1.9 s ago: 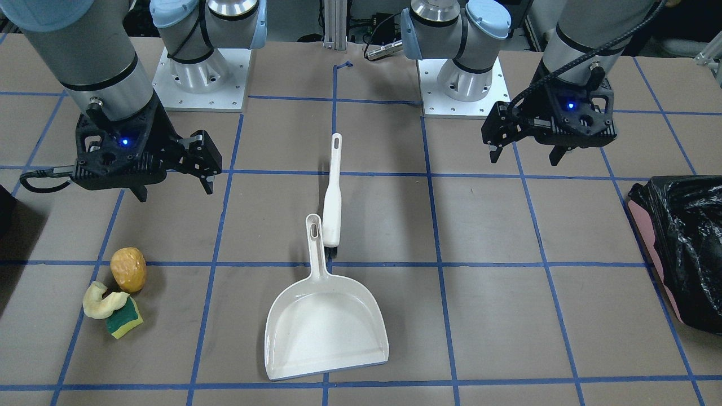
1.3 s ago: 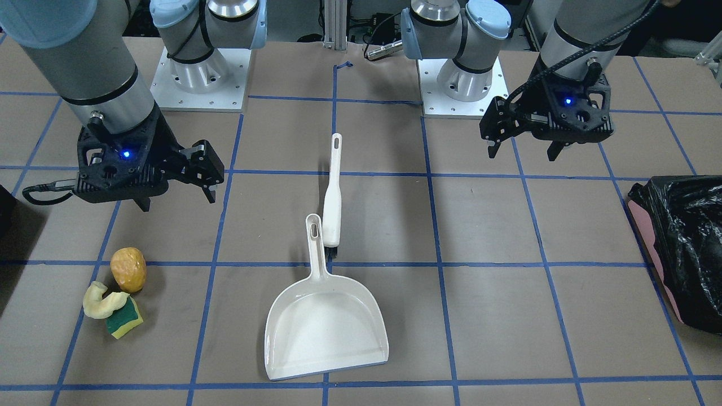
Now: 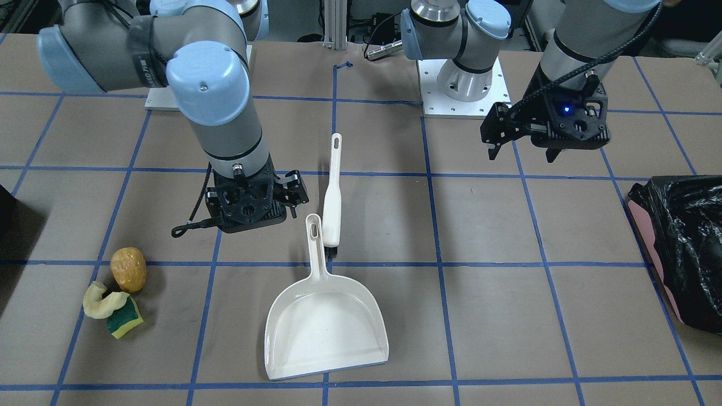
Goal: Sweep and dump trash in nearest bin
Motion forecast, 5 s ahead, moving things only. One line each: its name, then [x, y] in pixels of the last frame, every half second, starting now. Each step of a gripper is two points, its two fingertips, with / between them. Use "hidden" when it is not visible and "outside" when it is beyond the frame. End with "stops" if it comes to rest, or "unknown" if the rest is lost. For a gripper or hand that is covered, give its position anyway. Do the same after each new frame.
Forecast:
white dustpan: [325, 318] [325, 318] [325, 318] [325, 318] [325, 318] [325, 318] [329, 318] [333, 319] [318, 317] [229, 306] [140, 294]
robot's left gripper: [546, 159]/[493, 157] [530, 159]/[479, 156] [482, 155]/[435, 150] [435, 146]/[390, 139] [400, 155]/[359, 147] [379, 149]/[340, 141] [370, 157]/[332, 148] [361, 160]/[325, 150] [358, 161]/[323, 152] [353, 161]/[326, 154] [343, 160]/[333, 157]
robot's right gripper: [293, 214]/[244, 224] [315, 224]/[271, 236] [330, 237]/[289, 249] [330, 242]/[294, 254] [329, 243]/[297, 253] [328, 242]/[303, 251] [327, 240]/[305, 247] [323, 240]/[309, 245] [312, 243]/[297, 248] [217, 248]/[199, 257] [86, 245]/[69, 259]

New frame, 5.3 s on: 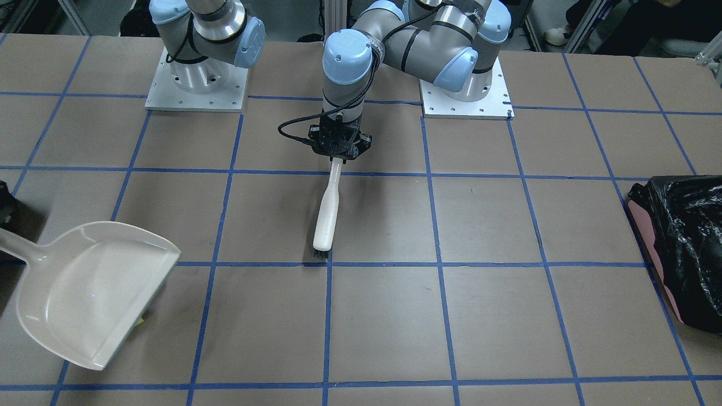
white dustpan: [88, 288] [52, 262] [36, 259] [33, 270] [30, 280] [40, 280] [51, 281] [54, 282] [58, 282] stops
white hand brush: [329, 203] [316, 228] [287, 249] [249, 268] [213, 283] [197, 266] [180, 250] [170, 253] [143, 276] [126, 275] [109, 273]
brown potato: hidden [129, 270] [129, 270] [129, 270] [129, 270] [129, 270] [129, 270] [128, 270] [115, 274] [97, 286] [78, 300]
pale curved food piece: hidden [103, 301] [103, 301] [103, 301] [103, 301] [107, 304] [110, 307] [114, 309] [110, 317] [106, 324] [102, 331]
green and yellow sponge: [124, 318] [124, 318] [124, 318] [124, 318] [124, 318] [128, 321] [132, 324] [134, 326] [125, 340] [117, 346] [109, 352]
robot's left gripper: [343, 162]/[332, 160] [330, 174]/[317, 173] [298, 207]/[284, 208] [242, 231]/[228, 233] [201, 228]/[187, 232] [181, 217]/[167, 221] [164, 204]/[151, 208] [159, 209]/[146, 212] [145, 230]/[131, 232] [129, 237]/[114, 238] [116, 227]/[101, 226]
robot's right gripper: [15, 233]/[0, 249] outside outside outside outside outside outside outside outside stops

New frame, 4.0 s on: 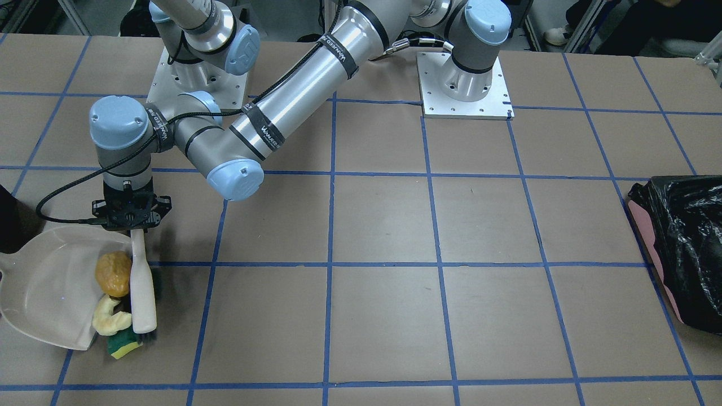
white dustpan: [59, 282] [60, 283] [62, 285] [63, 286] [59, 292] [55, 297] [54, 304] [54, 311] stops
white hand brush: [141, 277] [124, 275] [108, 273] [91, 271] [113, 301] [137, 334] [142, 350] [137, 358] [115, 345] [98, 333] [91, 323]
brown potato: [114, 274] [96, 287] [77, 301] [59, 314] [60, 322] [62, 329] [61, 336] [57, 343] [51, 343] [46, 341] [44, 334]
pale curved food piece: [109, 318] [105, 325] [101, 331] [97, 338] [98, 340] [100, 342] [99, 345] [98, 347] [88, 345] [84, 337] [90, 321]
green and yellow sponge: [124, 341] [116, 346] [109, 352] [101, 358] [102, 361] [103, 363] [104, 365] [104, 368] hidden hidden hidden
robot's left gripper: [144, 231]/[130, 233] [127, 238]/[113, 238] [115, 225]/[100, 224] [115, 217]/[100, 216] [143, 260]/[127, 260] [148, 282]/[132, 284] [146, 296]/[131, 298] [148, 304]/[132, 305] [140, 304]/[124, 304] [114, 273]/[99, 271] [95, 248]/[80, 246]

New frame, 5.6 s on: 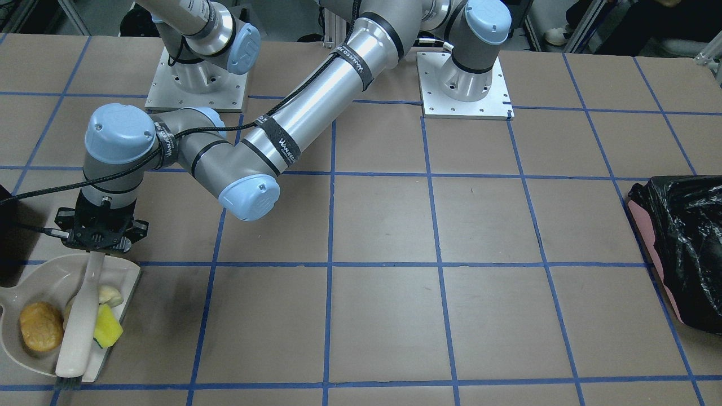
white dustpan: [63, 314] [65, 314] [68, 313] [69, 313] [62, 314] [56, 315] [43, 299] [24, 260] [4, 222] hidden hidden
white hand brush: [83, 312] [85, 303] [85, 287] [91, 277] [125, 293] [160, 308] [205, 300] [264, 261] [324, 222] [328, 211] [328, 203]
brown potato: [41, 327] [41, 327] [44, 326] [45, 325] [36, 324] [26, 324] [20, 324] hidden hidden hidden hidden
pale curved food piece: [97, 302] [95, 302] [98, 303] [100, 305] [91, 305] [82, 306] [77, 307] hidden hidden hidden hidden
green and yellow sponge: [106, 326] [104, 314] [103, 297] [102, 284] [96, 281] [91, 278] [88, 276] hidden hidden hidden hidden
robot's left gripper: [106, 254]/[90, 252] [98, 242]/[81, 242] [76, 217]/[58, 218] [66, 205]/[48, 207] [53, 201]/[35, 204] [108, 224]/[89, 227] [214, 242]/[197, 244] [297, 207]/[284, 206] [339, 166]/[327, 165] [345, 154]/[334, 153] [339, 152]/[328, 151]

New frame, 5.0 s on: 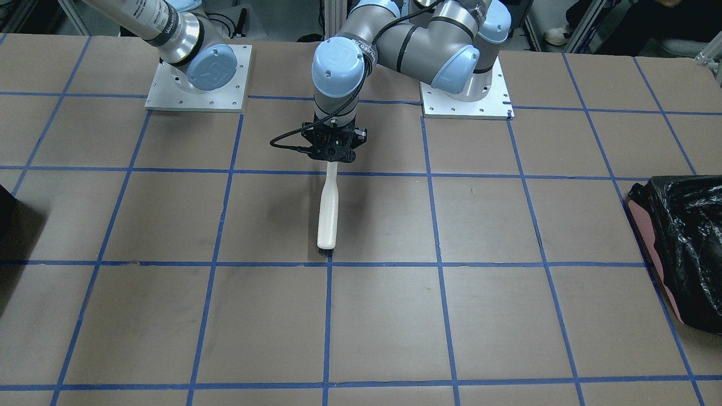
robot's left gripper: [339, 152]/[328, 151] [338, 150]/[327, 148] [341, 151]/[330, 149] [344, 154]/[333, 152] [345, 155]/[333, 153] [354, 160]/[317, 154] [374, 176]/[329, 173] [463, 197]/[411, 197] [536, 200]/[484, 202] [548, 183]/[495, 180] [542, 176]/[489, 172]

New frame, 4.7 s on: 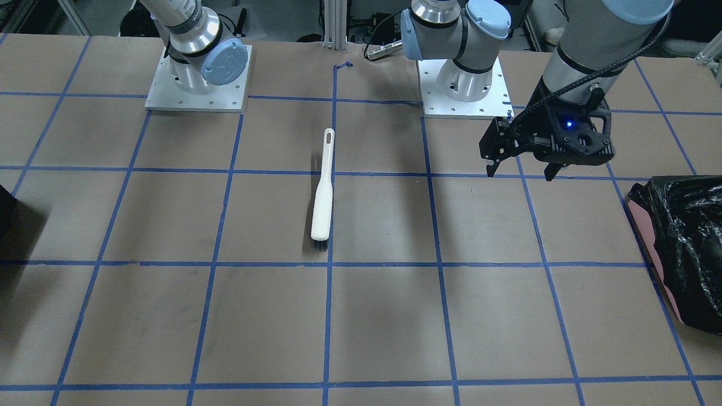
white dustpan: hidden hidden hidden [172, 351] [245, 344] [318, 338] [322, 333] [325, 327] stops
robot's right gripper: outside outside [30, 245]/[6, 257] [151, 264]/[130, 273] [253, 261]/[235, 265] [321, 255]/[305, 257] [329, 248]/[313, 250] [330, 248]/[315, 249] [330, 248]/[314, 249] [329, 248]/[313, 249] [336, 247]/[304, 249]

